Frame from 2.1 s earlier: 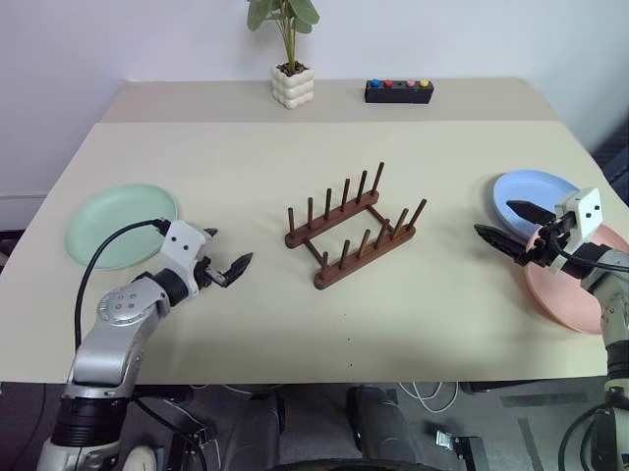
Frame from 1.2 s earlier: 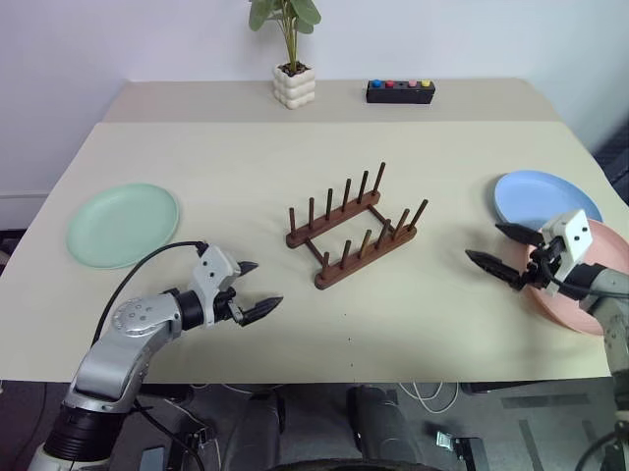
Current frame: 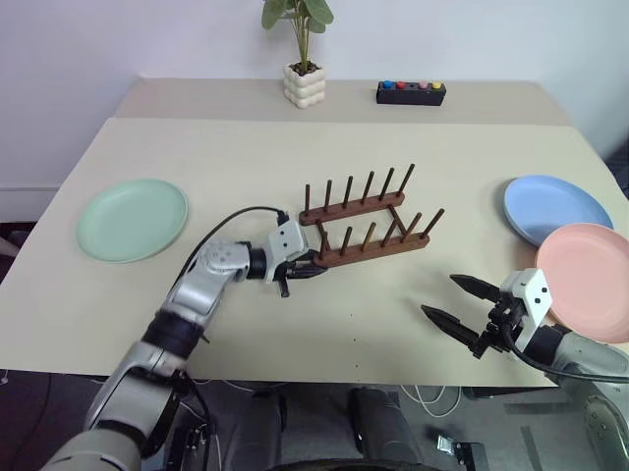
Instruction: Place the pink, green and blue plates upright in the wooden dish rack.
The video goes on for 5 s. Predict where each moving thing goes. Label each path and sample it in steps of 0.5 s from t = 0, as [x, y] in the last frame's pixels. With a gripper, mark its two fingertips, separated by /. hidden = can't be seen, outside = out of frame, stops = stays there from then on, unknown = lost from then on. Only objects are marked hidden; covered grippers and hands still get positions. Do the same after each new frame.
wooden dish rack: [368, 221] [408, 232] [410, 231] [407, 229] [405, 221] [404, 210] [403, 203] stops
pink plate: [594, 282] [594, 282] [594, 282] [592, 281] [592, 281] [592, 281] [592, 281] [592, 281] [595, 280] [587, 246] [520, 95]
left gripper: [321, 254]/[327, 269] [348, 252]/[352, 269] [331, 260]/[334, 273] [344, 274]/[347, 278] [359, 268]/[362, 272] [355, 253]/[357, 256] [352, 262]/[355, 266] [374, 291]/[376, 295] [378, 290]/[380, 294] [379, 288]/[380, 292] [374, 279]/[376, 283]
right gripper: [449, 276]/[421, 305] [455, 285]/[422, 311] [458, 287]/[440, 301] [457, 277]/[452, 281] [462, 260]/[457, 264] [469, 246]/[462, 252] [510, 247]/[486, 259] [544, 286]/[513, 291] [548, 290]/[540, 298] [545, 259]/[537, 266] [505, 128]/[488, 135]

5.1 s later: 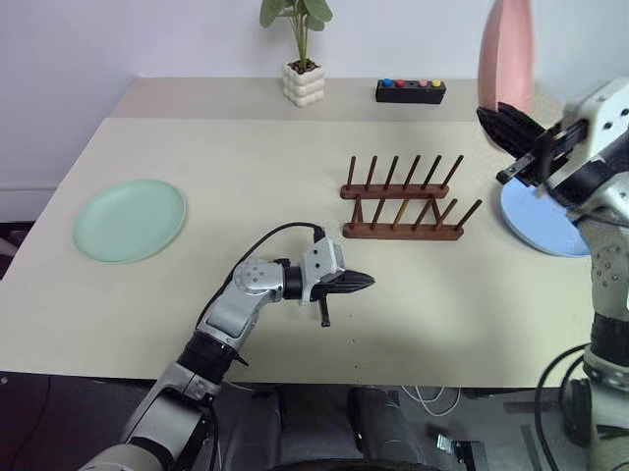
pink plate: [506, 65] [473, 106] [475, 128] [474, 146] [473, 167] [473, 172] stops
green plate: [130, 221] [130, 221] [130, 221] [130, 221] [130, 221] [128, 222] [126, 223] [126, 221] [128, 216] [163, 192] [278, 122]
left gripper: [374, 278]/[375, 282] [361, 271]/[363, 274] [360, 267]/[362, 270] [360, 252]/[361, 255] [359, 253]/[361, 256] [358, 253]/[360, 256] [262, 214]/[279, 217] [111, 172]/[143, 174] [91, 208]/[106, 210] [110, 201]/[116, 203] [216, 105]/[223, 105]
right gripper: [497, 102]/[478, 109] [495, 119]/[475, 123] [503, 134]/[483, 137] [505, 146]/[488, 147] [513, 142]/[498, 145] [533, 118]/[520, 123] [487, 130]/[470, 153] [381, 182]/[369, 234] [369, 199]/[359, 251] [360, 207]/[353, 247] [348, 197]/[352, 179]

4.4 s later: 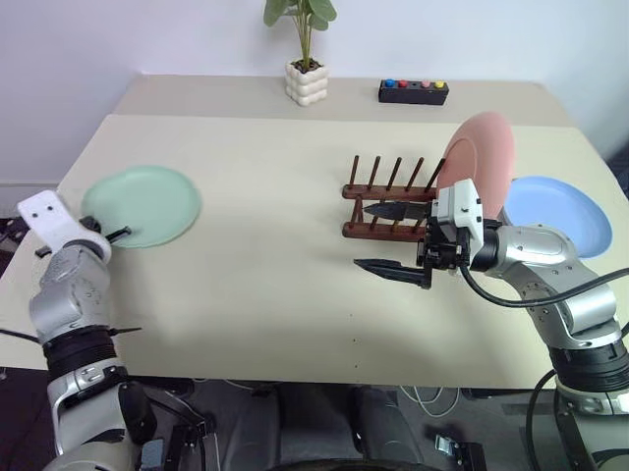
pink plate: [474, 174] [474, 174] [474, 174] [473, 173] [472, 173] [472, 173] [472, 173] [480, 173] [479, 173] [478, 173] [487, 175]
green plate: [141, 206] [255, 136] [352, 79] [377, 70] [402, 60] [420, 83] [426, 120] [427, 137] [426, 153] [425, 169] [424, 172]
left gripper: [88, 220]/[94, 223] [195, 124]/[201, 125] [276, 53]/[285, 53] [253, 81]/[278, 87] [230, 109]/[270, 122] [266, 175]/[303, 203] [309, 228]/[334, 267] [318, 237]/[340, 279] stops
right gripper: [363, 209]/[354, 261] [350, 199]/[352, 193] [346, 184]/[355, 136] [376, 150]/[373, 123] [406, 117]/[392, 111] [438, 114]/[413, 119] [449, 138]/[426, 143] [452, 145]/[430, 149] [454, 141]/[431, 147] [455, 136]/[432, 144] [506, 106]/[482, 116]

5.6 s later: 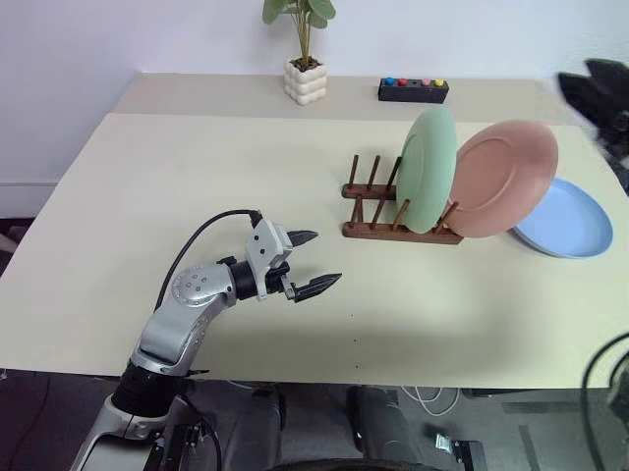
pink plate: [500, 179] [487, 175] [472, 171] [466, 169] stops
green plate: [426, 171] [423, 170] [422, 169] [416, 168] stops
blue plate: [555, 216] [555, 216] [554, 215] [547, 211] [551, 209] [568, 128] [492, 12] [366, 53] [364, 115] [367, 133] [366, 151]
left gripper: [318, 234]/[342, 274] [327, 235]/[348, 275] [331, 234]/[351, 276] [327, 234]/[348, 276] [325, 234]/[345, 275] [314, 221]/[336, 261] [288, 202]/[314, 238] [274, 203]/[300, 237] stops
right gripper: [586, 61]/[557, 75] [559, 125]/[548, 130] [518, 163]/[510, 170] [533, 208]/[510, 218] [540, 231]/[517, 240] [542, 135]/[527, 138] [493, 8]/[463, 12] [400, 50]/[364, 55] [384, 103]/[362, 102] [384, 113]/[365, 112] [382, 112]/[364, 112]

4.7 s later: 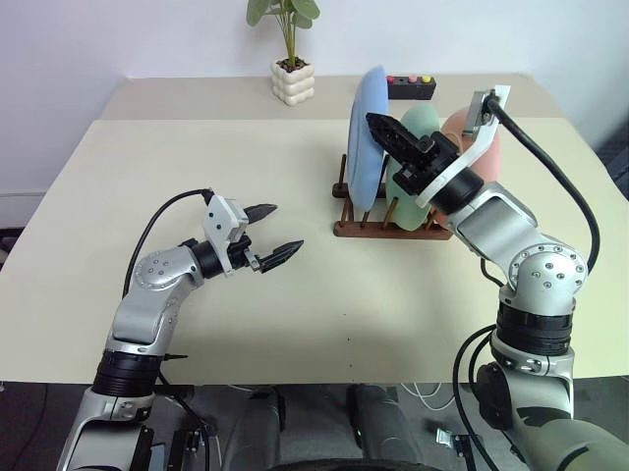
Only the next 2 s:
blue plate: [368, 138] [366, 159] [363, 165] [370, 166] [369, 166]
left gripper: [277, 206]/[304, 240] [277, 206]/[304, 240] [278, 207]/[305, 241] [269, 214]/[296, 246] [268, 217]/[295, 249]
right gripper: [384, 115]/[367, 115] [380, 111]/[363, 111] [395, 114]/[371, 113] [465, 180]/[448, 201] [515, 212]/[499, 239]

